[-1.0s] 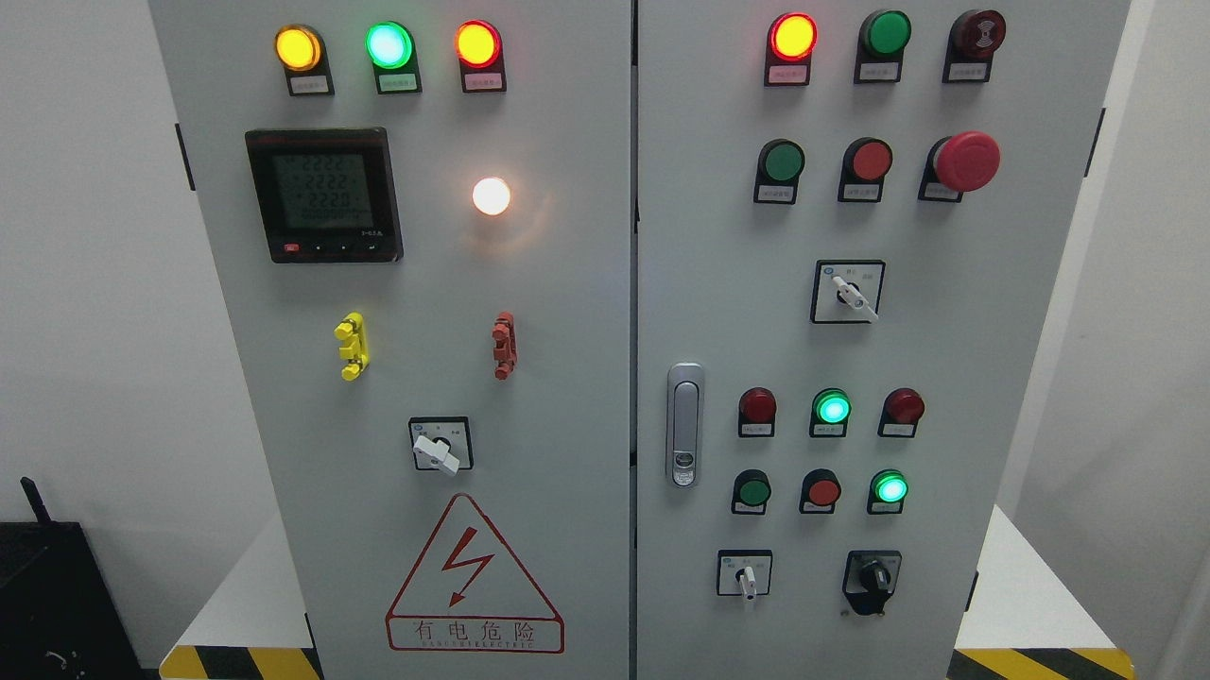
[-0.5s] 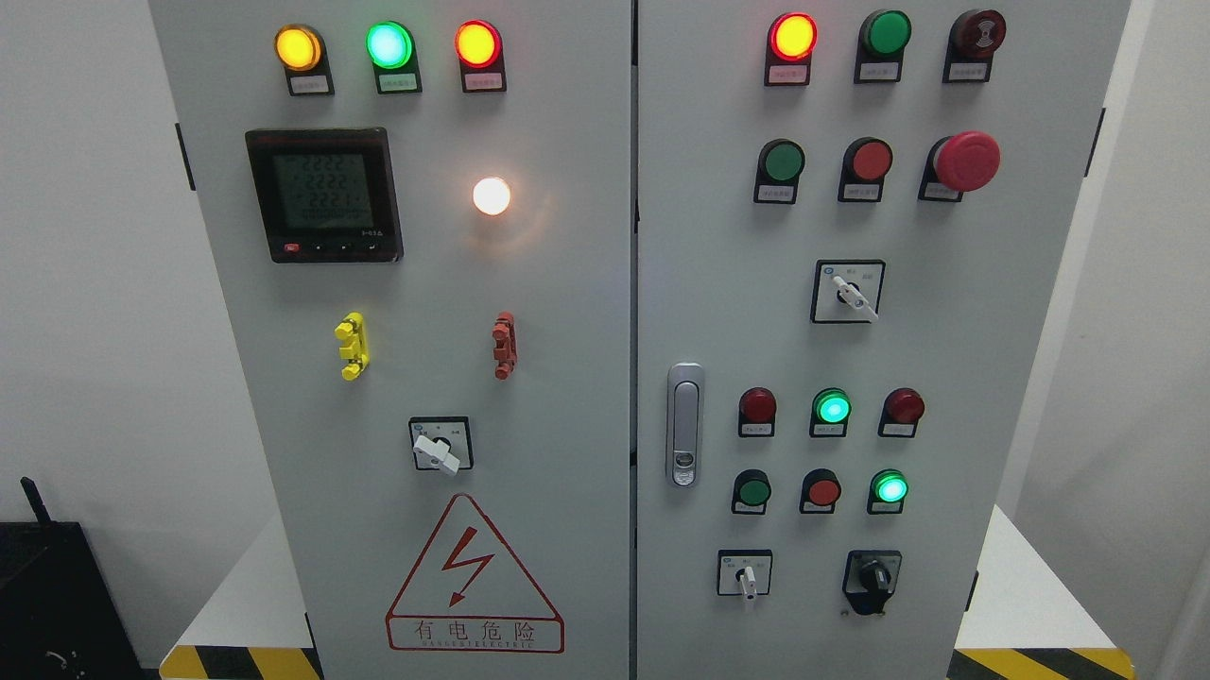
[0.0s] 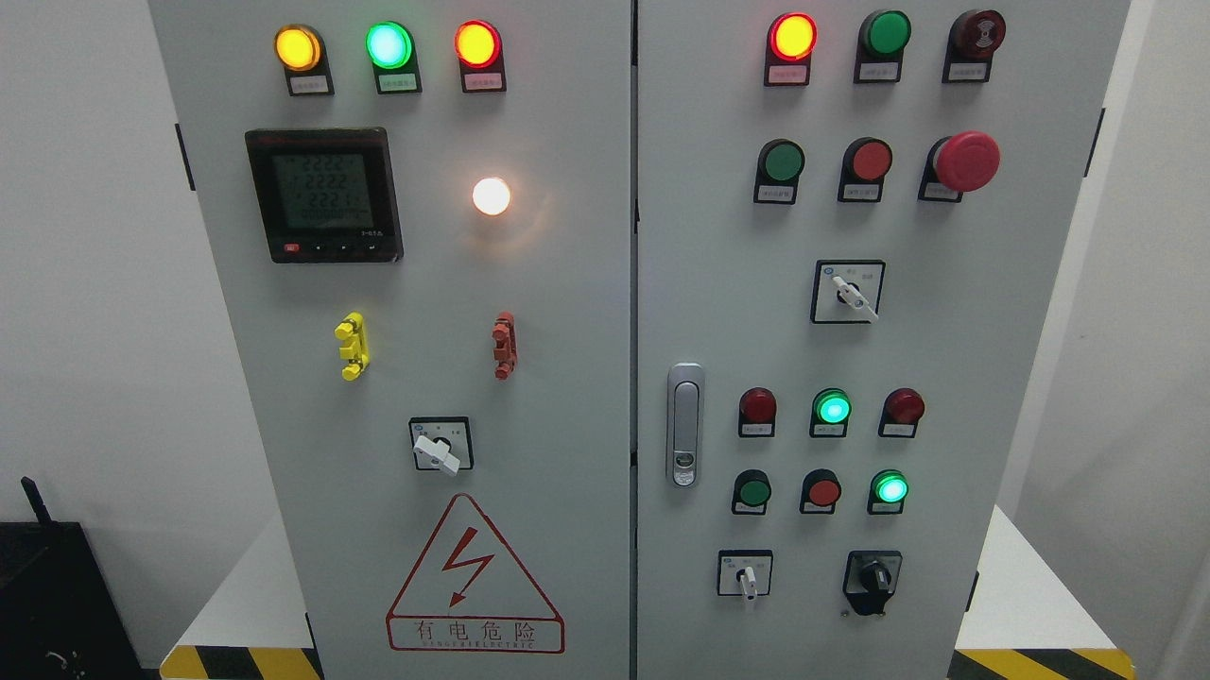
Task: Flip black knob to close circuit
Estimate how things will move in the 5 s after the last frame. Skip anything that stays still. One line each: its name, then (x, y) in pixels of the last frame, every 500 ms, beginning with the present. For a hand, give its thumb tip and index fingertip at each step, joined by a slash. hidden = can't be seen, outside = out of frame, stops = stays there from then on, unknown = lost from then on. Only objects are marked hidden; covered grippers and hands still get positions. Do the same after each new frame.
right robot hand: outside outside outside outside outside (889, 678)/(968, 657) (862, 664)/(945, 631) (844, 652)/(925, 620) (831, 642)/(911, 612) (832, 635)/(909, 604) (845, 616)/(923, 597)

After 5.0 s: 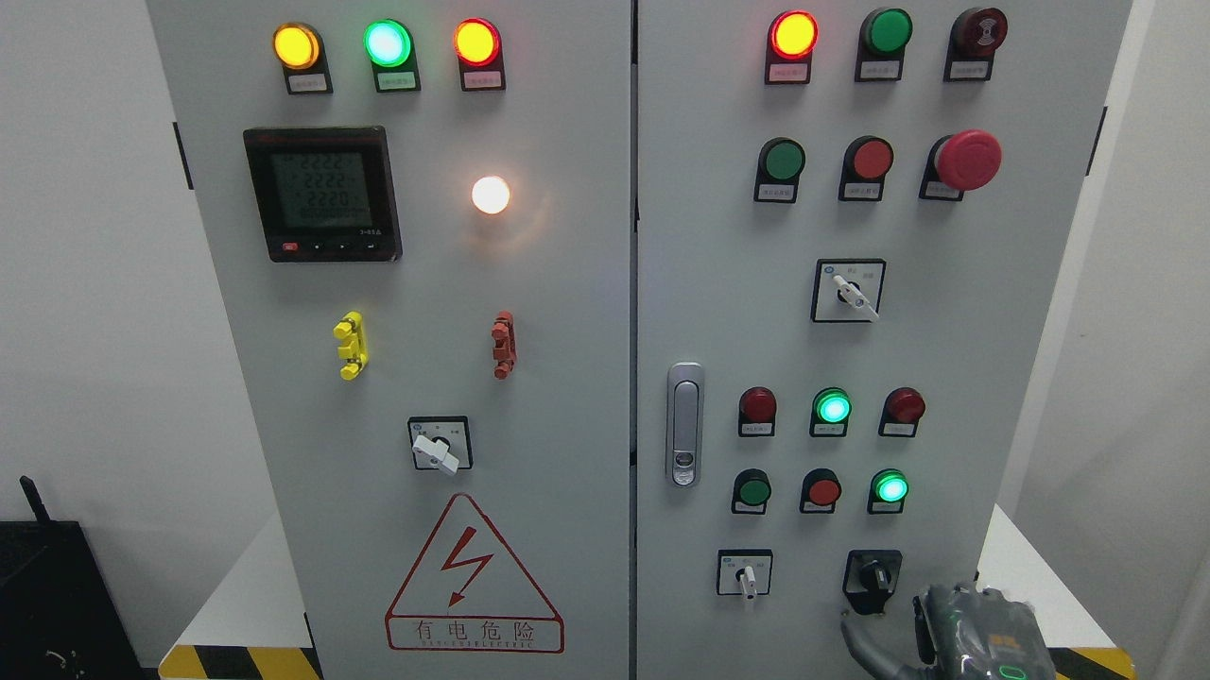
right robot hand: (845, 616)/(923, 597) (849, 608)/(930, 589) (853, 605)/(932, 587) (857, 603)/(934, 586) (858, 604)/(936, 587) (867, 606)/(944, 590) (874, 606)/(951, 592) (875, 606)/(952, 594) (864, 609)/(942, 601) (842, 639)/(914, 629) (834, 676)/(896, 657)

